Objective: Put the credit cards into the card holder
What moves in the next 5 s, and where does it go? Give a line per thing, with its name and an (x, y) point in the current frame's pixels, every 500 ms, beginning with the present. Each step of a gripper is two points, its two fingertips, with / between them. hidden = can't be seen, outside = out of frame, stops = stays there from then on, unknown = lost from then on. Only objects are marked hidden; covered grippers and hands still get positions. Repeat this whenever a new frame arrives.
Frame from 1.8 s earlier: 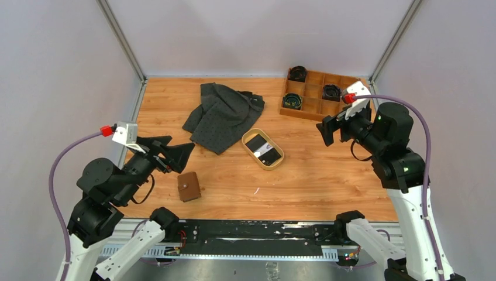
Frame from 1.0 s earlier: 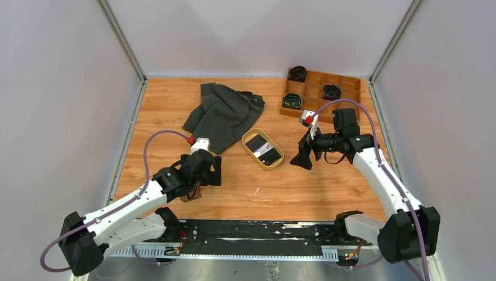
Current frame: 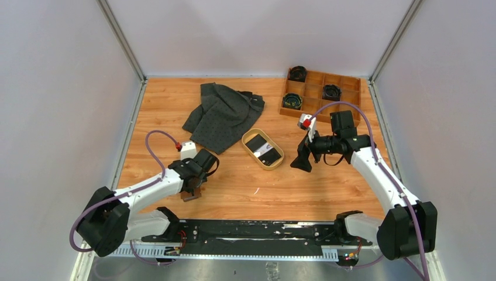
brown leather card holder: (189, 186) (196, 187) (231, 191) (248, 193) (248, 193) (248, 193) (247, 192) (244, 192) stops
robot's left gripper: (184, 179)/(197, 175) (193, 177)/(203, 176) (242, 179)/(251, 181) (246, 167)/(267, 176) (232, 178)/(249, 187) (241, 181)/(250, 186) (246, 183)/(250, 185) (243, 185)/(243, 185) (240, 182)/(243, 184) (230, 184)/(241, 189) (231, 182)/(241, 187)
robot's right gripper: (291, 164)/(298, 147) (291, 165)/(298, 147) (290, 167)/(295, 149) (290, 174)/(293, 153) (292, 186)/(290, 163) (292, 187)/(289, 164) (292, 187)/(289, 165) (290, 190)/(286, 167) (266, 186)/(266, 171) (261, 182)/(263, 176) (260, 185)/(262, 180)

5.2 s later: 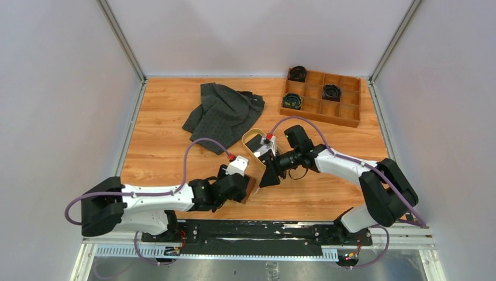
brown leather card holder: (243, 189) (243, 189) (243, 189) (243, 189) (243, 189) (243, 189) (237, 184) (231, 185) stops
robot's left gripper: (230, 180)/(243, 187) (227, 175)/(245, 190) (229, 176)/(241, 187) (232, 174)/(242, 184) (234, 176)/(243, 185) (236, 178)/(242, 184) (237, 179)/(237, 179) (231, 181)/(231, 181) (230, 183)/(230, 183) (221, 178)/(232, 183) (215, 180)/(228, 185)
robot's right gripper: (259, 185)/(261, 180) (250, 180)/(250, 180) (249, 190)/(249, 190) (249, 190)/(249, 190) (249, 190)/(249, 190) (249, 190)/(249, 190) (251, 189)/(251, 189) (247, 180)/(247, 180) (236, 180)/(236, 180) stops

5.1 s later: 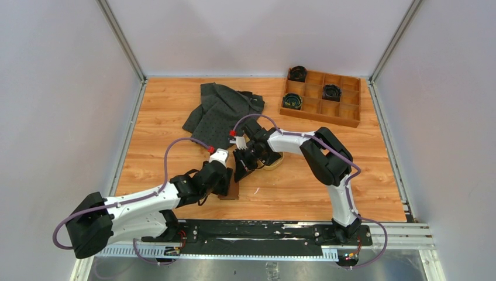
brown leather card holder: (229, 186) (229, 186) (229, 186) (229, 186) (229, 186) (229, 186) (230, 185) (233, 185) (244, 185) (258, 185) (270, 185)
robot's left gripper: (216, 180)/(229, 184) (219, 179)/(224, 180) (215, 181)/(220, 181) (213, 180)/(225, 181) (211, 175)/(226, 177) (211, 188)/(227, 187) (219, 193)/(226, 192) (227, 191)/(227, 191) (242, 190)/(242, 190) (266, 188)/(266, 188) (270, 189)/(270, 189)
robot's right gripper: (236, 180)/(236, 180) (236, 180)/(236, 180) (236, 180)/(236, 180) (238, 176)/(238, 174) (258, 162)/(258, 150) (277, 180)/(277, 160) (275, 178)/(275, 158) (275, 177)/(275, 158) (275, 178)/(274, 159) (271, 174)/(275, 160) (268, 166)/(279, 161)

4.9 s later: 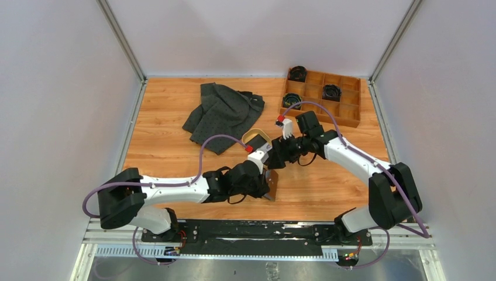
robot's left gripper: (269, 189)/(269, 189) (271, 187)/(271, 187) (272, 188)/(272, 188) (268, 187)/(268, 187) (264, 189)/(264, 189) (264, 189)/(264, 189) (260, 187)/(263, 190) (239, 181)/(255, 195) (248, 177)/(265, 190) (249, 176)/(257, 181) (251, 179)/(251, 179)
robot's right gripper: (268, 167)/(278, 161) (270, 171)/(279, 168) (273, 170)/(274, 170) (283, 176)/(278, 154) (282, 187)/(271, 171) (276, 185)/(270, 178) (275, 182)/(275, 182) (285, 195)/(285, 195) (286, 196)/(286, 196) (286, 196)/(286, 196) (288, 191)/(287, 191)

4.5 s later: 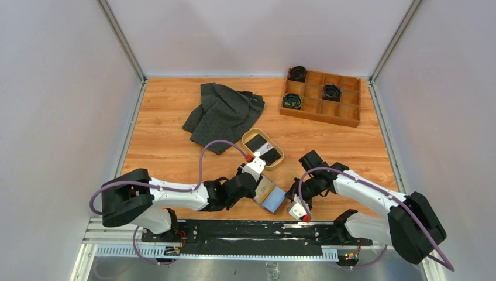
robot's left gripper: (249, 176)/(256, 181) (250, 180)/(250, 180) (248, 185)/(248, 185) (249, 185)/(249, 185) (245, 188)/(245, 188) (235, 192)/(235, 192) (238, 186)/(241, 187) (240, 182)/(248, 186) (230, 168)/(247, 178) (231, 149)/(250, 160) (249, 129)/(265, 142)
robot's right gripper: (286, 196)/(286, 196) (288, 191)/(288, 190) (294, 184)/(286, 177) (287, 179)/(282, 168) (280, 195)/(279, 193) (280, 192)/(280, 191) (278, 192)/(278, 190) (275, 193)/(274, 191) (274, 191)/(274, 188) (276, 187)/(276, 184) (284, 176)/(284, 173)

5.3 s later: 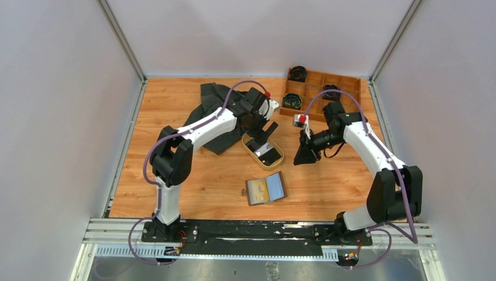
robot's left gripper: (251, 129)/(265, 142) (254, 135)/(264, 144) (251, 136)/(262, 147) (253, 138)/(262, 146) stops
robot's right gripper: (294, 163)/(294, 161) (295, 159)/(295, 157) (295, 159)/(296, 157) (295, 159)/(296, 157) (295, 160)/(295, 158) (289, 158)/(290, 157) (271, 154)/(272, 153) (265, 150)/(267, 149) (262, 147)/(267, 150) (258, 143)/(262, 147) (257, 146)/(259, 148)

